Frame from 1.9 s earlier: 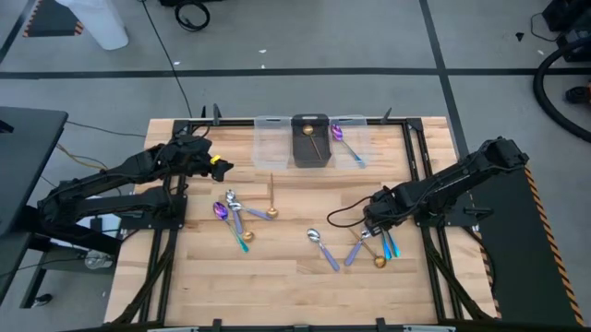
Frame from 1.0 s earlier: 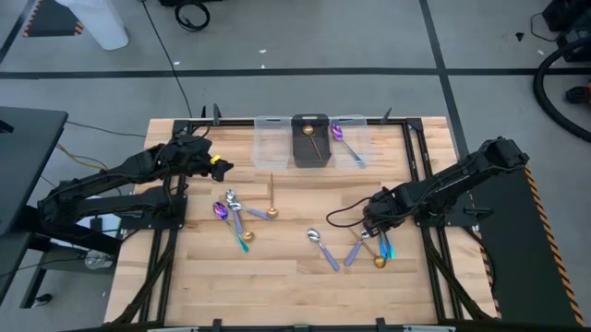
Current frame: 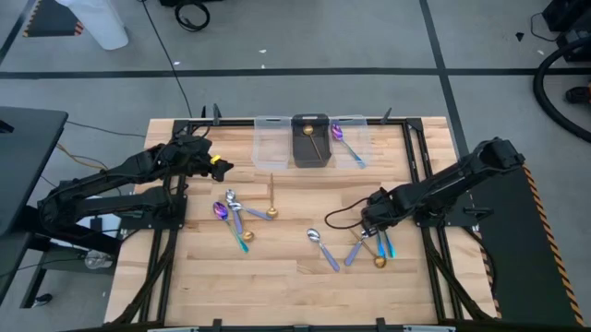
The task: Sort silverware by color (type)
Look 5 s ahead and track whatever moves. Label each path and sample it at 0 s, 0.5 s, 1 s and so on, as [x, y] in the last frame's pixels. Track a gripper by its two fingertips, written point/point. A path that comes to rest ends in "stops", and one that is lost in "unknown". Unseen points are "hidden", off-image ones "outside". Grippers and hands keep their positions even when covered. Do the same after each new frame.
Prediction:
iridescent spoon: [383, 231] [383, 229] [380, 223] [373, 210] [359, 193] [350, 162] [347, 127] [344, 113] [344, 111] [348, 113] [351, 123]
robot's left gripper: [228, 162]/[234, 165] [228, 162]/[234, 165] [228, 162]/[234, 165] [229, 162]/[235, 165] [239, 145]/[243, 148] [238, 138]/[242, 140] [228, 114]/[232, 116] [222, 105]/[225, 107] [226, 111]/[229, 112] [230, 125]/[235, 126] [230, 128]/[235, 129]
robot's right gripper: [381, 224]/[385, 222] [380, 225]/[383, 224] [382, 225]/[383, 225] [373, 218]/[374, 218] [358, 197]/[359, 197] [344, 166]/[344, 165] [342, 124]/[343, 123] [340, 107]/[341, 106] [343, 113]/[344, 113] [347, 115]/[348, 114] [349, 124]/[350, 123]

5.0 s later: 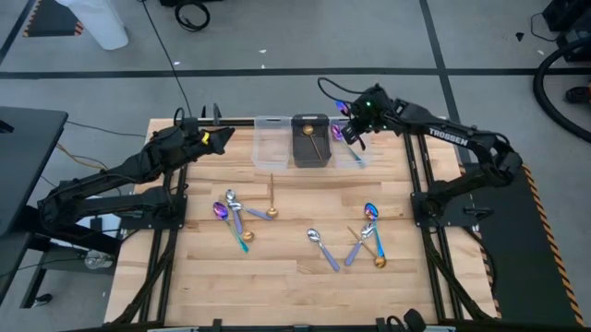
iridescent spoon: [351, 123] [351, 130] [353, 132] [351, 136] [350, 140] [349, 143] stops
robot's right gripper: [349, 124]/[350, 123] [349, 130]/[350, 130] [352, 132]/[353, 132] [350, 137]/[350, 136] [347, 143]/[348, 142] [348, 142]/[349, 141] [346, 144]/[349, 142] [344, 148]/[350, 145] [339, 130]/[344, 126] [339, 122]/[345, 119] [344, 138]/[349, 134]

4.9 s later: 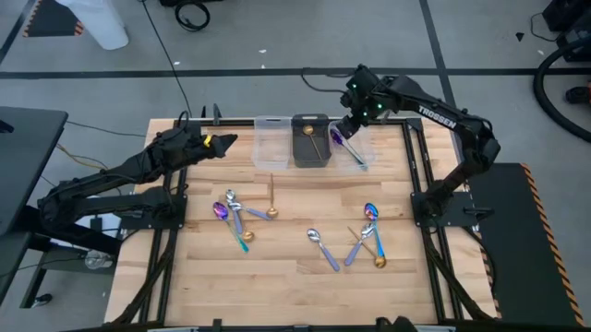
robot's left gripper: [233, 135]/[238, 135] [236, 139]/[240, 140] [242, 151]/[245, 153] [243, 154]/[246, 156] stops
robot's right gripper: [342, 131]/[348, 127] [346, 163]/[352, 160] [363, 197]/[369, 191] [376, 219]/[381, 215] [378, 228]/[384, 224] [374, 235]/[383, 229] [375, 241]/[381, 237] [377, 237]/[378, 236] stops

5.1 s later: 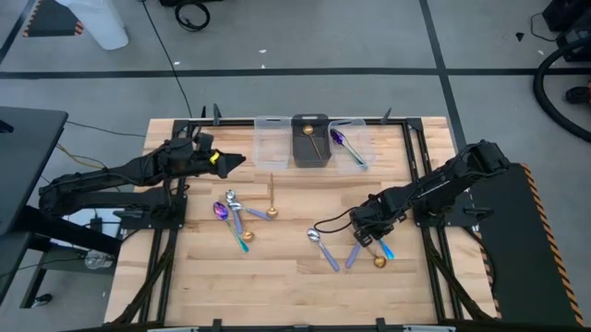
iridescent blue spoon: [376, 233] [377, 228] [379, 223] [378, 219] [375, 213] [370, 205] [358, 193] [347, 170] [342, 151] [337, 132] [341, 123]
robot's right gripper: [376, 236]/[377, 235] [378, 234]/[379, 233] [380, 229]/[381, 228] [379, 224]/[381, 223] [376, 219]/[377, 218] [373, 211]/[374, 211] [358, 204]/[359, 204] [347, 177]/[348, 176] [337, 155]/[338, 155] [339, 140]/[340, 139] [345, 132]/[345, 131]

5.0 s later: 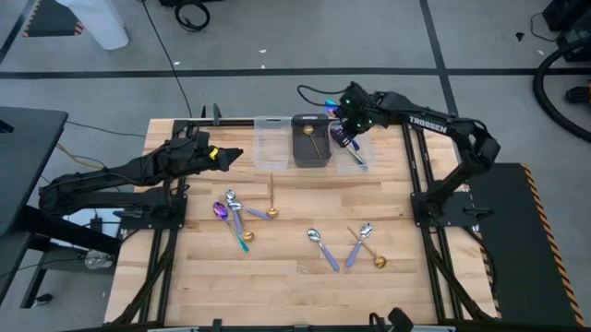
iridescent blue spoon: [341, 123] [346, 131] [351, 139] [353, 145] stops
robot's left gripper: [239, 149]/[244, 150] [239, 150]/[244, 151] [239, 150]/[244, 151] [239, 150]/[244, 151] [238, 150]/[243, 151] [238, 150]/[243, 151] [238, 151]/[243, 152] [240, 159]/[245, 159] [255, 181]/[261, 183] [263, 187]/[271, 190] [265, 188]/[275, 190]
robot's right gripper: [345, 132]/[345, 131] [350, 137]/[351, 136] [356, 147]/[357, 147] [357, 152]/[358, 152] [357, 153]/[360, 151] [357, 154]/[363, 150] [354, 145]/[360, 141] [350, 146]/[356, 142] [354, 159]/[360, 155] [354, 171]/[360, 166] [347, 168]/[351, 160]

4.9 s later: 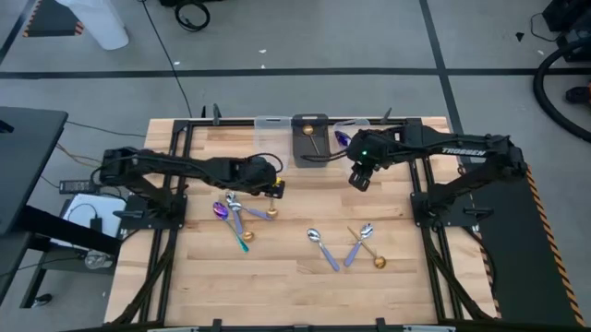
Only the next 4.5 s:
gold spoon: [272, 199] [272, 199] [272, 199] [272, 199] [272, 199] [272, 198] [273, 197] [281, 183] [276, 132] [296, 110]
robot's left gripper: [266, 186]/[275, 188] [265, 196]/[274, 196] [264, 187]/[273, 186] [267, 195]/[276, 195] [268, 199]/[277, 200] [271, 209]/[276, 210] [275, 209]/[276, 209] [285, 185]/[286, 185] [276, 136]/[276, 136] [300, 116]/[300, 116]
robot's right gripper: [352, 169]/[356, 161] [330, 164]/[332, 155] [331, 174]/[332, 165] [326, 174]/[327, 166] [328, 181]/[328, 172] [327, 183]/[327, 174] [328, 186]/[327, 177] [328, 178]/[328, 169] [320, 169]/[321, 160] [329, 135]/[335, 129]

